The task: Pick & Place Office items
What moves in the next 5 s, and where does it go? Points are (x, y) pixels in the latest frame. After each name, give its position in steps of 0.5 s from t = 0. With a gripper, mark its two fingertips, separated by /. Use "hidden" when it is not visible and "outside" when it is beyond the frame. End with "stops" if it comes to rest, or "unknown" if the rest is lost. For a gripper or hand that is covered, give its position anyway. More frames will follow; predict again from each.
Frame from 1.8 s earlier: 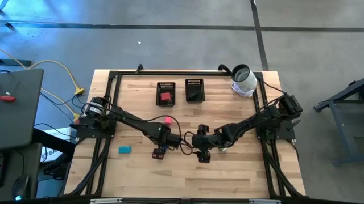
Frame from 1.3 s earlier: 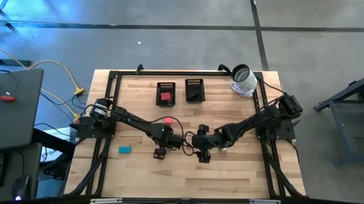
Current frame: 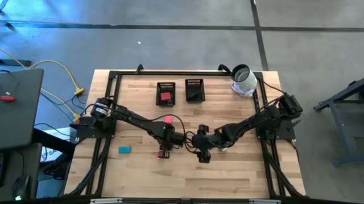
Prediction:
robot's left gripper: (168, 140)/(167, 145) (169, 136)/(169, 141) (176, 133)/(176, 138) (177, 134)/(177, 139) (176, 130)/(177, 134) (184, 123)/(185, 128) stops
robot's right gripper: (193, 153)/(194, 141) (196, 148)/(197, 136) (194, 139)/(197, 127) (196, 131)/(202, 119) (201, 132)/(207, 121) (200, 132)/(206, 121) (190, 135)/(193, 126) (188, 131)/(191, 123) (186, 134)/(188, 125) (185, 130)/(188, 121) (184, 129)/(187, 120)

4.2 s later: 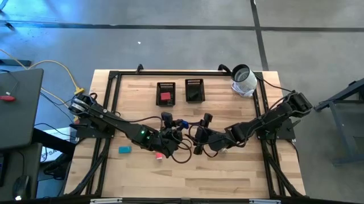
small dark blue block: (184, 125) (184, 125) (184, 125) (185, 125) (185, 123) (186, 122) (187, 121) (188, 120) (191, 107) (193, 94) (194, 89)
robot's left gripper: (183, 121)/(184, 125) (183, 122)/(183, 127) (185, 124)/(186, 128) (186, 122)/(187, 126) (185, 121)/(186, 124) (185, 122)/(186, 124) (184, 121)/(185, 122) (180, 115)/(180, 116) (179, 116)/(179, 117) (178, 126)/(178, 127) (177, 132)/(177, 133)
robot's right gripper: (185, 133)/(188, 124) (185, 129)/(188, 120) (183, 129)/(186, 120) (183, 130)/(186, 121) (183, 127)/(185, 121) (184, 124)/(185, 123) (185, 124)/(185, 122) (187, 120)/(188, 118) (190, 109)/(190, 107) (192, 95)/(193, 94) (194, 88)/(195, 86)

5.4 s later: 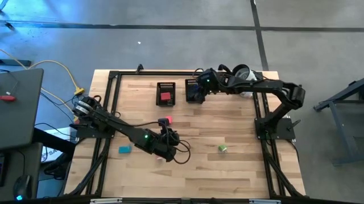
small dark blue block: (196, 89) (194, 92) (193, 94) (193, 95) hidden hidden hidden (195, 97) stops
robot's left gripper: (177, 131)/(177, 133) (176, 131)/(177, 133) (176, 132)/(177, 134) (176, 132)/(177, 134) (175, 132)/(175, 133) (170, 129)/(170, 131) (158, 123)/(159, 124) (158, 121)/(158, 123) (161, 121)/(162, 124) (165, 122)/(166, 128) (164, 122)/(166, 128)
robot's right gripper: (195, 89)/(196, 88) (193, 92)/(194, 91) (192, 93)/(193, 92) (189, 96)/(190, 94) (187, 99)/(191, 94) (186, 100)/(189, 93) (190, 118)/(191, 109) (195, 132)/(197, 122) (205, 135)/(207, 126) (208, 138)/(211, 128) (208, 138)/(211, 128)

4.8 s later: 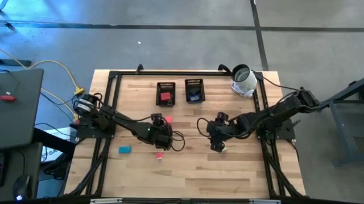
robot's left gripper: (165, 123)/(166, 129) (164, 120)/(166, 126) (167, 121)/(169, 127) (172, 127)/(173, 133) (176, 133)/(177, 139) (176, 134)/(177, 140) (176, 134)/(177, 141) (176, 134)/(177, 141) (176, 136)/(177, 143) stops
robot's right gripper: (208, 138)/(211, 128) (209, 138)/(212, 129) (213, 140)/(216, 131) (222, 150)/(227, 142) (221, 149)/(226, 141) (219, 149)/(224, 142) (219, 150)/(224, 143) (220, 151)/(224, 144) (220, 152)/(225, 145) (219, 155)/(224, 148) (221, 153)/(223, 150)

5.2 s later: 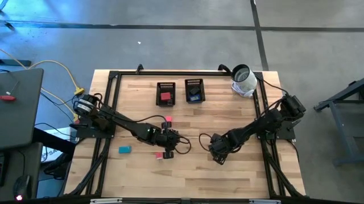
green and white eraser: hidden hidden hidden (203, 122) (199, 125) (196, 127) (194, 130) (193, 133) (195, 135) (197, 137) (198, 140)
robot's left gripper: (177, 137)/(177, 144) (177, 137)/(177, 144) (176, 137)/(176, 143) (185, 127)/(187, 133) (189, 123)/(191, 129) (189, 124)/(190, 130) (191, 122)/(191, 127) (191, 128)/(192, 133) (194, 138)/(193, 143) (195, 137)/(195, 143) (197, 137)/(197, 143)
robot's right gripper: (221, 153)/(223, 150) (215, 147)/(217, 143) (209, 133)/(211, 129) (201, 125)/(203, 121) (197, 128)/(199, 124) (193, 132)/(194, 127) (191, 135)/(192, 130) (191, 136)/(191, 132) (194, 137)/(194, 134) (196, 144)/(195, 140) (197, 146)/(195, 142)

